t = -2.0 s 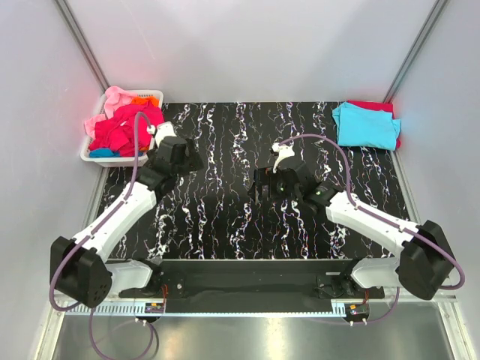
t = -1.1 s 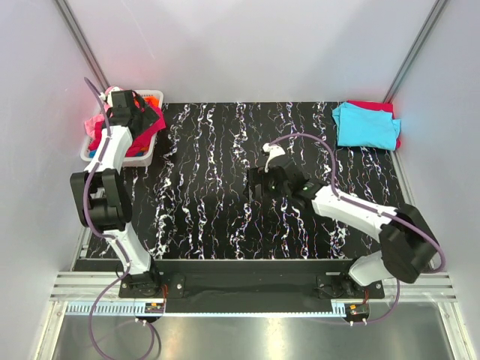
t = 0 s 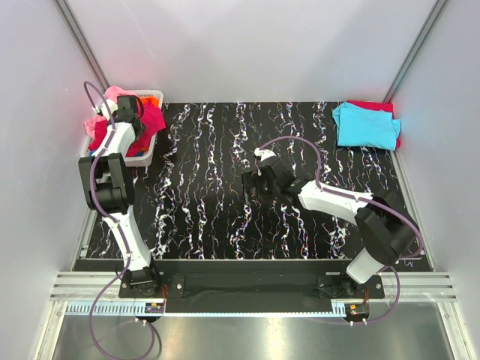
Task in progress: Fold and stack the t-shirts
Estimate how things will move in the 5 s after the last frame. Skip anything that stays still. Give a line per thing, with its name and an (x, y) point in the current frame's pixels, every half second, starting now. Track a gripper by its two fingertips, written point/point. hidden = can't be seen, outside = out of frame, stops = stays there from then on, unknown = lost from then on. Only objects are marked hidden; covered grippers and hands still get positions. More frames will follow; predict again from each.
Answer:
crimson t-shirt: (127, 130) (127, 130) (127, 130) (128, 130) (129, 128) (226, 144) (308, 177) (271, 210) stops
left gripper: (143, 132)/(139, 115) (140, 129)/(139, 120) (140, 129)/(140, 124) (141, 131)/(141, 127) (154, 121)/(154, 117) (230, 111)/(230, 107) (239, 117)/(236, 108) (221, 157)/(209, 131) (241, 186)/(231, 159) (244, 179)/(233, 154) (237, 180)/(249, 165)
right gripper: (245, 200)/(243, 174) (243, 200)/(241, 174) (243, 200)/(241, 174) (242, 199)/(240, 174) (252, 190)/(250, 163) (293, 169)/(303, 142) (311, 170)/(329, 144) (307, 176)/(318, 149) (287, 200)/(291, 171) (288, 196)/(294, 168) (294, 190)/(303, 164)

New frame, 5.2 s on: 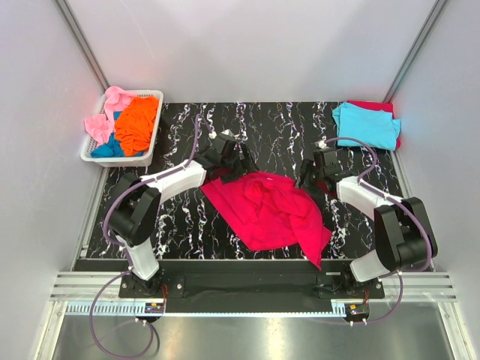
crimson t-shirt: (271, 210) (274, 204) (278, 199) (280, 202) stops
left gripper: (234, 180)/(256, 169) (234, 180)/(256, 170) (241, 181)/(257, 168) (264, 188)/(257, 161) (249, 197)/(243, 169) (237, 197)/(229, 171) (226, 194)/(214, 169) (220, 193)/(207, 166) stops
right gripper: (297, 187)/(306, 162) (303, 169)/(307, 163) (310, 144)/(316, 134) (315, 143)/(327, 113) (295, 186)/(305, 156) (270, 207)/(280, 178) (262, 208)/(271, 180) (258, 205)/(266, 180) (260, 201)/(268, 178) (263, 203)/(271, 177) (263, 207)/(271, 181)

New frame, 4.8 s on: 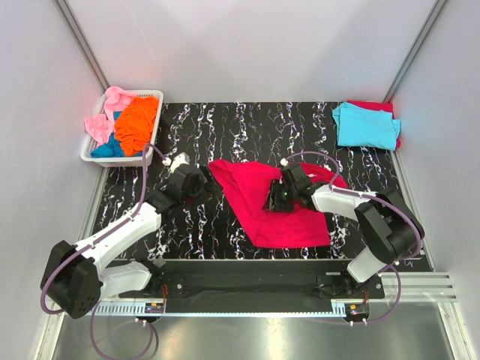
right gripper: (265, 209)/(273, 182) (261, 205)/(270, 180) (260, 204)/(268, 178) (258, 205)/(266, 178) (253, 209)/(260, 181) (248, 210)/(254, 184) (252, 204)/(256, 192) (264, 183)/(266, 177) (276, 180)/(279, 172) (288, 178)/(292, 168) (292, 185)/(297, 165)

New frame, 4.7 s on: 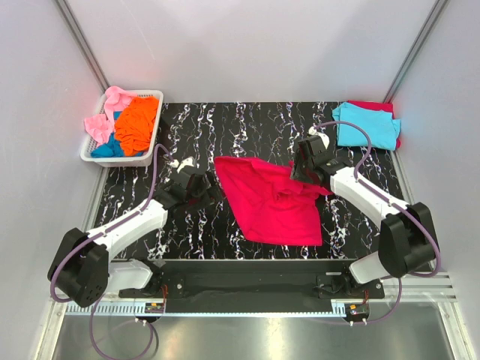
left gripper: (216, 198)/(209, 173) (217, 199)/(210, 174) (218, 199)/(211, 174) (219, 200)/(213, 175) (220, 200)/(213, 175) (220, 200)/(213, 175) (220, 200)/(213, 175) (220, 200)/(213, 175) (220, 200)/(213, 175) (223, 199)/(215, 174) (241, 194)/(232, 170)
right gripper: (291, 178)/(296, 162) (292, 190)/(297, 166) (294, 194)/(299, 168) (297, 193)/(301, 168) (296, 190)/(302, 163) (300, 199)/(309, 174) (298, 200)/(309, 178) (296, 198)/(307, 179) (297, 196)/(304, 184) (300, 185)/(303, 179) (302, 178)/(303, 173)

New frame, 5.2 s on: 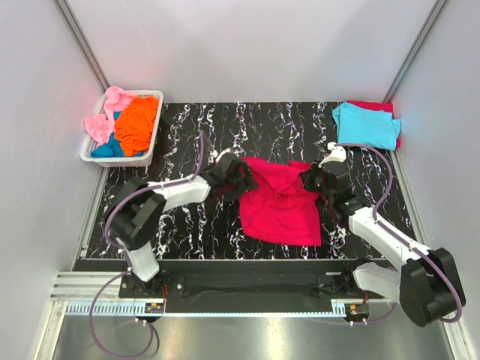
crimson t-shirt: (275, 200) (275, 200) (275, 200) (275, 200) (275, 200) (275, 200) (277, 197) (258, 172) (259, 153) (255, 148) (259, 113)
left gripper: (253, 189)/(246, 166) (257, 195)/(254, 176) (258, 198)/(259, 180) (262, 199)/(266, 181) (262, 202)/(268, 186) (261, 197)/(265, 192) (244, 178)/(246, 173) (165, 144)/(165, 140) (150, 116)/(150, 112) (172, 97)/(173, 93) (159, 80)/(160, 76)
right gripper: (301, 179)/(303, 174) (301, 180)/(302, 175) (300, 181)/(301, 175) (300, 181)/(301, 175) (300, 181)/(301, 175) (299, 181)/(301, 177) (311, 161)/(312, 156) (352, 110)/(355, 105) (371, 92)/(375, 87) (357, 96)/(359, 92) (374, 60)/(375, 56)

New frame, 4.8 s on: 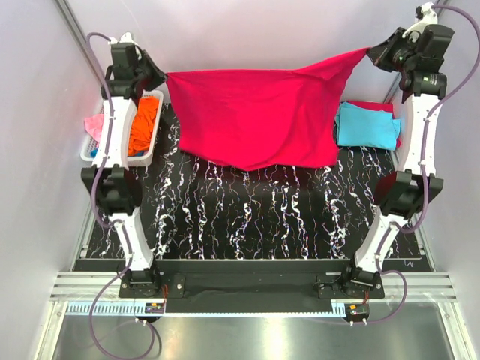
crimson t-shirt: (258, 115) (262, 107) (268, 155) (257, 165) (261, 136) (263, 127) (258, 156) (255, 161) (254, 167) stops
left gripper: (165, 77)/(166, 74) (148, 85)/(148, 80) (137, 90)/(137, 85) (173, 83)/(173, 80) (168, 108)/(169, 104) (171, 143)/(171, 139) (183, 192)/(183, 188) (178, 208)/(179, 205) (174, 217)/(174, 214) (171, 224)/(172, 218) (168, 229)/(172, 220)
right gripper: (367, 53)/(367, 49) (388, 74)/(389, 70) (410, 65)/(411, 61) (364, 79)/(365, 75) (364, 96)/(365, 91) (350, 134)/(351, 129) (320, 200)/(322, 196) (336, 211)/(337, 207) (343, 216)/(344, 212) (346, 218)/(346, 210) (346, 219)/(347, 206)

